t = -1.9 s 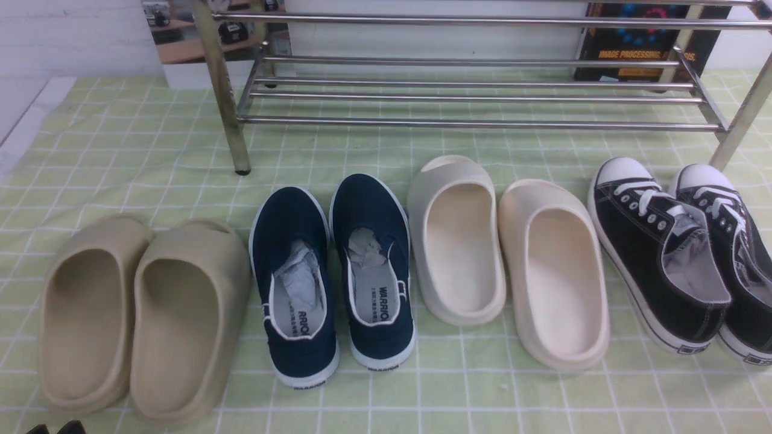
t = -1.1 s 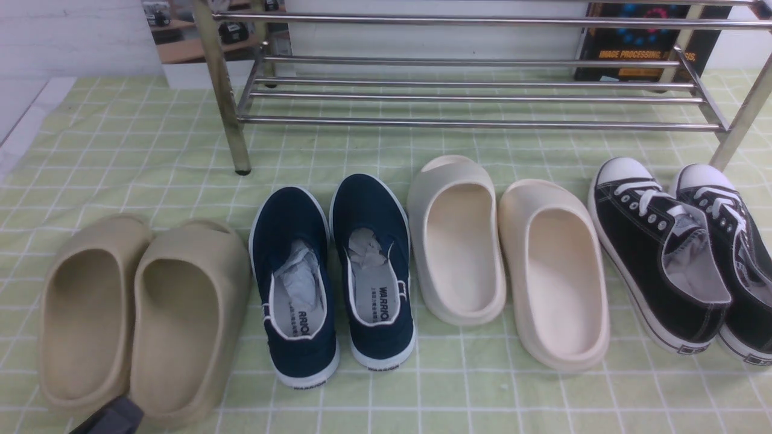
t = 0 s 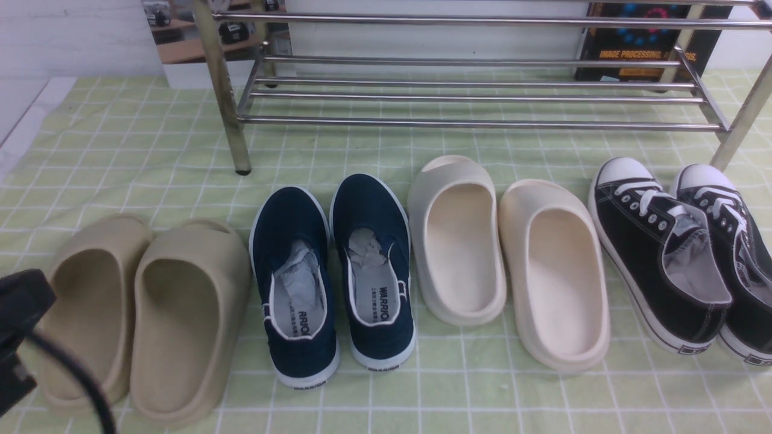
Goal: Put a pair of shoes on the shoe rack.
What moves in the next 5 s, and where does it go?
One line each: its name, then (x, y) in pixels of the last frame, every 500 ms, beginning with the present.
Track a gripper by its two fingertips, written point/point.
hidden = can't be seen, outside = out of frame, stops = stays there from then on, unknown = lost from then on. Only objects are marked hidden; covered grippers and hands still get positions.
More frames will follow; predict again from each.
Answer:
navy slip-on shoe: (294, 286) (294, 286) (294, 286) (291, 280) (288, 275) (288, 178) (309, 124) (332, 82) (332, 70) (330, 81) (329, 88)
robot's left gripper: (29, 279)/(39, 277) (57, 272)/(57, 272) (246, 301)/(285, 299) (277, 333)/(308, 332) (270, 303)/(274, 302) (247, 190)/(251, 189) (284, 142)/(287, 141) (315, 108)/(318, 107) (319, 95)/(322, 94) (315, 96)/(323, 93) (290, 86)/(314, 79)

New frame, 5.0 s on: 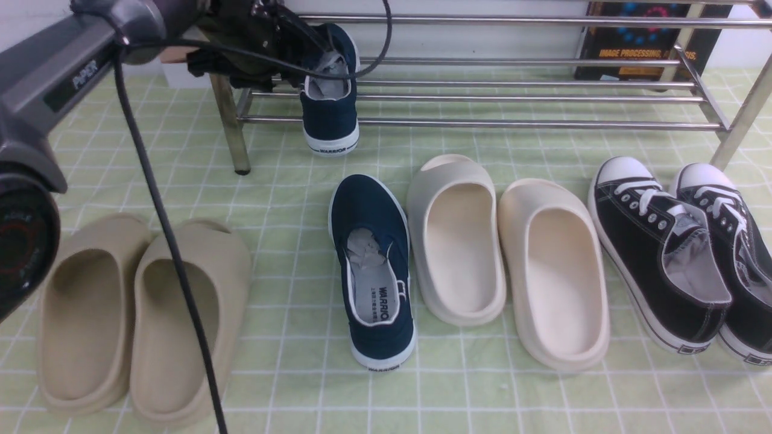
navy slip-on shoe: (373, 270) (373, 270) (373, 270) (373, 270) (373, 270) (373, 270) (373, 270) (373, 270) (372, 268) (395, 182) (392, 124)
robot's left gripper: (285, 82)/(309, 76) (331, 136)/(331, 136) (326, 133)/(326, 133) (324, 116)/(324, 116) (268, 72)/(291, 68) (271, 105)/(300, 101) (326, 320)/(353, 322) (335, 293)/(372, 285) (362, 305)/(370, 304) (372, 209)/(373, 209) (376, 153)/(378, 152)

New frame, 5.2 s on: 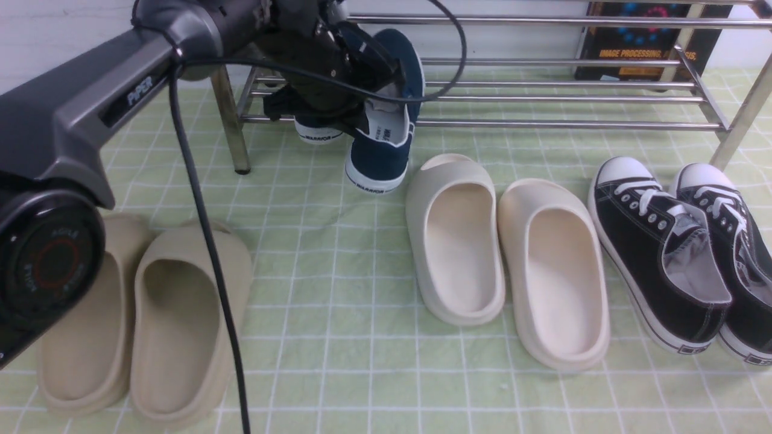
navy slip-on shoe: (386, 111) (393, 88) (408, 72) (402, 80) (401, 88) (400, 84) (399, 79) (397, 76) stops
robot's left gripper: (375, 128)/(376, 127) (389, 104)/(390, 104) (400, 91)/(401, 90) (397, 100)/(400, 99) (388, 83)/(410, 74) (427, 99)/(427, 99) (422, 139)/(422, 139) (419, 111)/(419, 111) (398, 103)/(398, 103) outside outside

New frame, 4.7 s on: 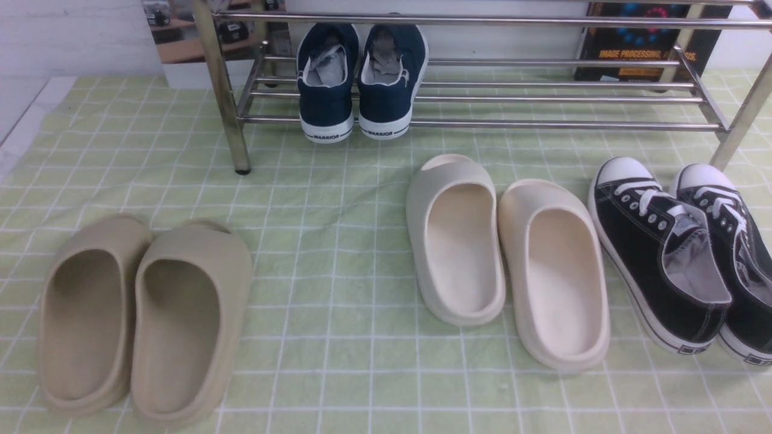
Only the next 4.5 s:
robot's left gripper: outside outside outside outside (8, 378)/(8, 378) (39, 433)/(39, 433) stops

